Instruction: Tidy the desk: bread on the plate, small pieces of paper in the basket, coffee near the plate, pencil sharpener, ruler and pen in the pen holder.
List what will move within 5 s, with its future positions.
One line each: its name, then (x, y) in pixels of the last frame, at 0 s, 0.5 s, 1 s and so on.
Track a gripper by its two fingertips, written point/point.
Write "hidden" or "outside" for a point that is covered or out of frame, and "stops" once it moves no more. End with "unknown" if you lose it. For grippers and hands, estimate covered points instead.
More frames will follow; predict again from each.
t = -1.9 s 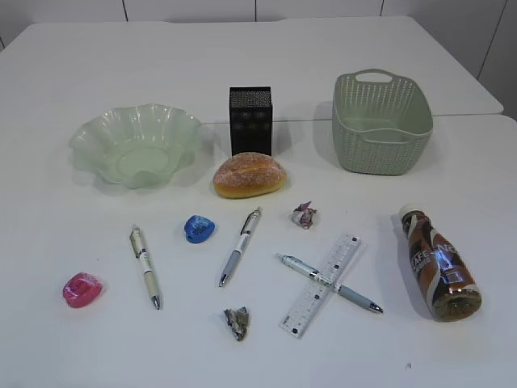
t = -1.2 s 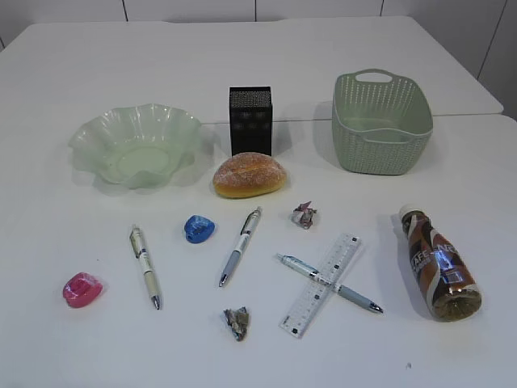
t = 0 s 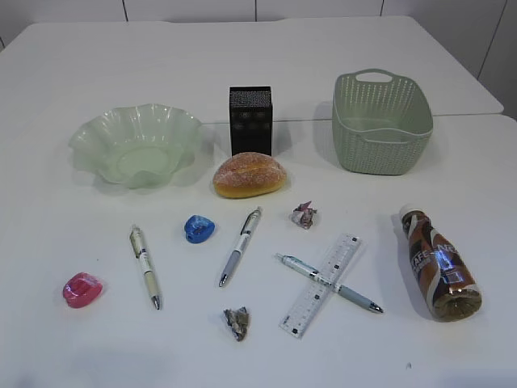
robot's left gripper: outside outside outside (61, 123)/(106, 138) (145, 123)/(180, 146) (159, 119)/(192, 141) (191, 130)/(224, 153) (215, 146)/(243, 167) (223, 155)/(253, 178) (233, 146)/(263, 169) (241, 153)/(269, 174)

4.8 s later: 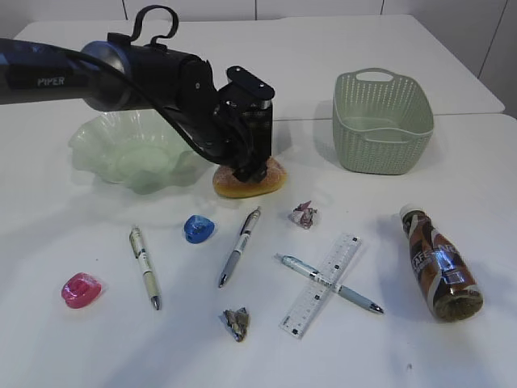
sugared bread roll: (250, 175) (251, 175) (251, 178) (251, 182) (248, 190) (242, 197) (244, 181) (239, 156) (217, 126) (177, 106) (132, 100)
robot's left gripper: (236, 153)/(265, 175) (244, 156)/(272, 175) (239, 169)/(267, 188) (239, 172)/(264, 190) (240, 184)/(254, 193) (233, 185)/(246, 195) (234, 171)/(247, 180) (230, 154)/(247, 161) (206, 113)/(225, 119) (141, 80)/(161, 83) (105, 85)/(126, 88)

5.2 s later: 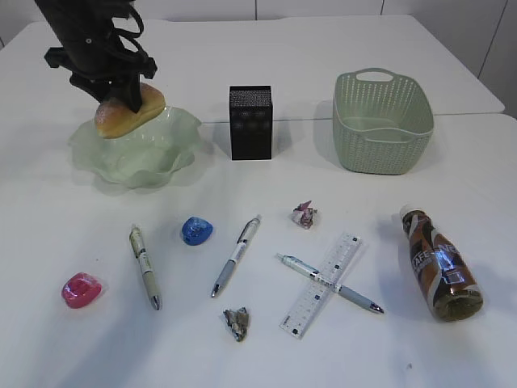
sugared bread roll: (130, 111) (136, 132) (141, 142) (141, 144) (141, 148) (144, 151) (151, 155) stops
robot's left gripper: (115, 103)/(135, 106) (130, 128)/(148, 130) (123, 133)/(146, 136) (123, 132)/(156, 135) (113, 133)/(150, 136) (103, 115)/(138, 118) (78, 71)/(118, 74) (37, 23)/(83, 25) outside/(34, 39) outside outside
robot's right gripper: outside outside outside outside outside outside outside outside (497, 216)/outside (457, 207)/(506, 206) (363, 208)/(406, 201)

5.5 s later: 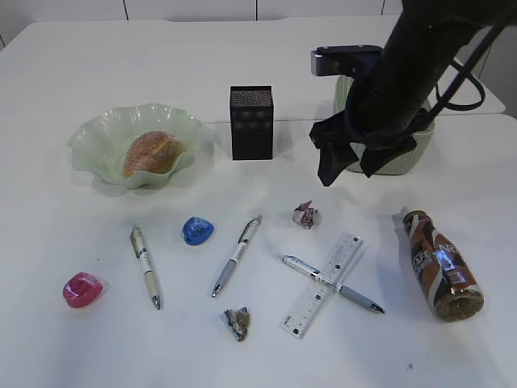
pink crumpled paper: (304, 215) (304, 215) (304, 215) (304, 215) (304, 215) (304, 215) (304, 215) (304, 215) (308, 216) (307, 202) (306, 188)
robot's right gripper: (323, 180)/(360, 172) (305, 190)/(341, 184) (295, 194)/(332, 190) (287, 189)/(324, 187) (291, 213)/(326, 210) (290, 214)/(325, 211) (288, 210)/(323, 207) (288, 216)/(323, 213) (292, 222)/(321, 219) (301, 222)/(313, 221) (296, 191)/(308, 190)

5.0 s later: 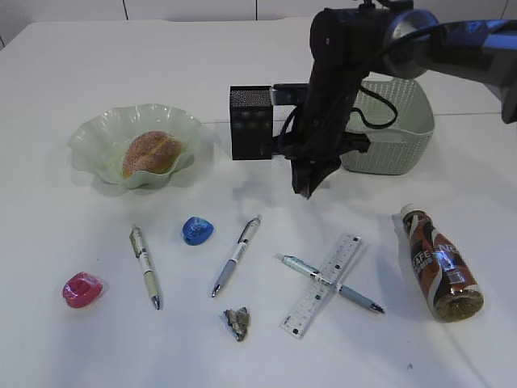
pink crumpled paper: (306, 188) (300, 161) (306, 127) (356, 98) (389, 96) (381, 106) (373, 116) (367, 124) stops
robot's right gripper: (296, 191)/(308, 190) (289, 164)/(301, 163) (295, 122)/(307, 122) (355, 96)/(367, 97) (382, 96)/(394, 96) (380, 93)/(394, 92) (372, 98)/(401, 95) (376, 106)/(407, 104) (370, 43)/(403, 45) (358, 65)/(392, 65) (276, 131)/(309, 119)

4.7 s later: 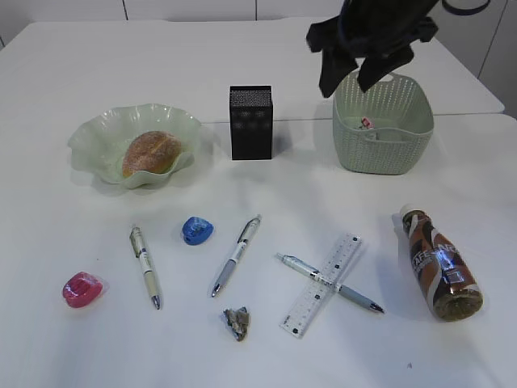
robot's right gripper: (328, 88)/(361, 84) (260, 160)/(292, 146) (262, 232)/(292, 215) (225, 284)/(258, 260) (223, 294)/(256, 271) (213, 301)/(246, 280) (215, 318)/(247, 296) (216, 326)/(247, 304) (218, 322)/(248, 300) (220, 326)/(250, 304) (220, 327)/(250, 305)

